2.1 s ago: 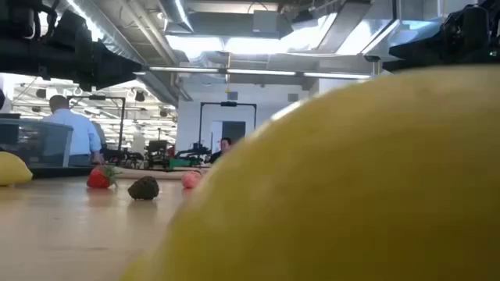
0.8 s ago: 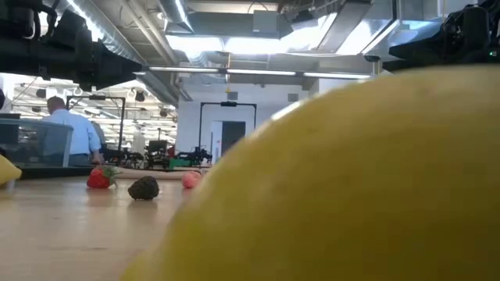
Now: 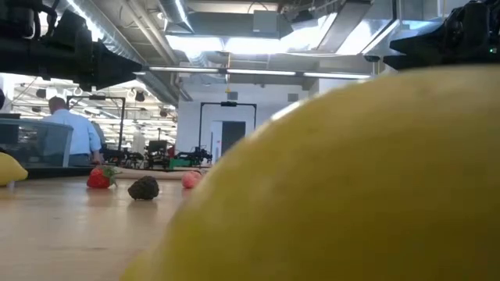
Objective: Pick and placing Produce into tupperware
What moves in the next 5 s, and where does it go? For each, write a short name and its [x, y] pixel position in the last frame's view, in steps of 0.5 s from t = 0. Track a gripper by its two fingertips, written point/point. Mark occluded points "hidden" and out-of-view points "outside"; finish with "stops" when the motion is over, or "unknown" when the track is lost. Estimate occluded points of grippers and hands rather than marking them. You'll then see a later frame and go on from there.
robot's right gripper: [390, 49]/[383, 62] [386, 18]/[384, 34] [369, 11]/[375, 26] [445, 56]/[459, 71] outside outside outside outside outside [394, 103]/[405, 107] [382, 140]/[393, 141]

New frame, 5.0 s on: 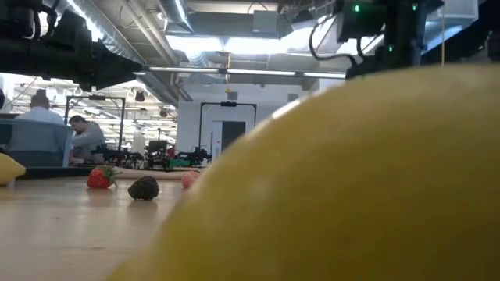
robot's right gripper: [382, 140]/[393, 141] [382, 154]/[395, 155] [356, 128]/[374, 135] [308, 60]/[325, 74] [308, 112]/[324, 118] [307, 142]/[323, 142] [318, 175]/[335, 173] [325, 187]/[342, 184] [329, 186]/[335, 185] [328, 169]/[331, 169] [367, 110]/[371, 111]

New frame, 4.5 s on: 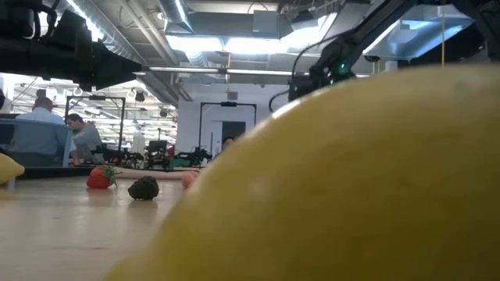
robot's right gripper: [328, 169]/[331, 169] [367, 110]/[371, 111] [385, 141]/[389, 141] [397, 160]/[403, 160] [376, 149]/[390, 150] [335, 89]/[340, 100] [361, 117]/[336, 121] [376, 201]/[350, 194] [372, 211]/[356, 206] [350, 159]/[340, 158] [347, 117]/[352, 118]

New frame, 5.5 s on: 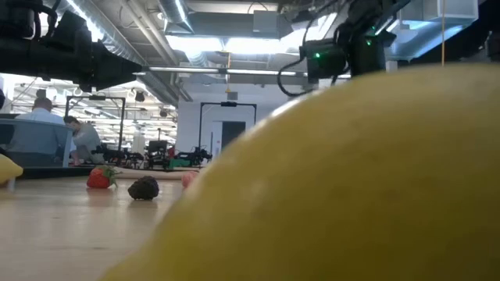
robot's right gripper: [371, 167]/[376, 167] [374, 170]/[381, 170] [353, 120]/[359, 124] [300, 111]/[295, 117] [331, 177]/[320, 176] [327, 189]/[319, 185] [324, 188]/[316, 184] [350, 193]/[340, 189] [312, 147]/[308, 146] [351, 115]/[361, 114] [370, 150]/[378, 145]

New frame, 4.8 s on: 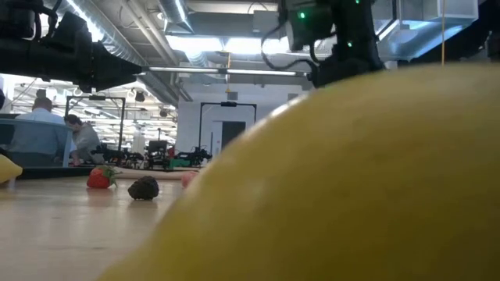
robot's right gripper: [364, 137]/[373, 134] [376, 152]/[380, 150] [379, 149]/[379, 148] [335, 123]/[335, 123] [326, 147]/[325, 146] [322, 152]/[321, 152] [333, 149]/[327, 144] [301, 78]/[307, 88] [313, 134]/[305, 138] [330, 191]/[318, 186] [330, 200]/[323, 196]

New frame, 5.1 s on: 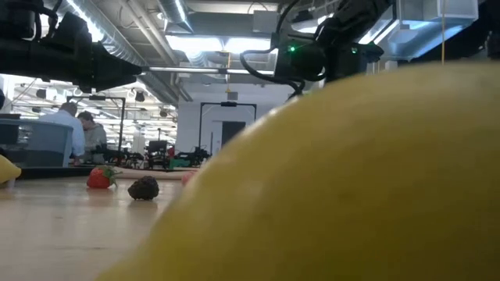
robot's right gripper: [329, 200]/[323, 196] [308, 166]/[307, 166] [271, 77]/[271, 77] [269, 71]/[270, 72] [269, 71]/[270, 72] [259, 57]/[260, 62] [252, 44]/[255, 63] [253, 56]/[256, 75] [246, 119]/[246, 130] [251, 150]/[252, 153] [248, 162]/[251, 163]

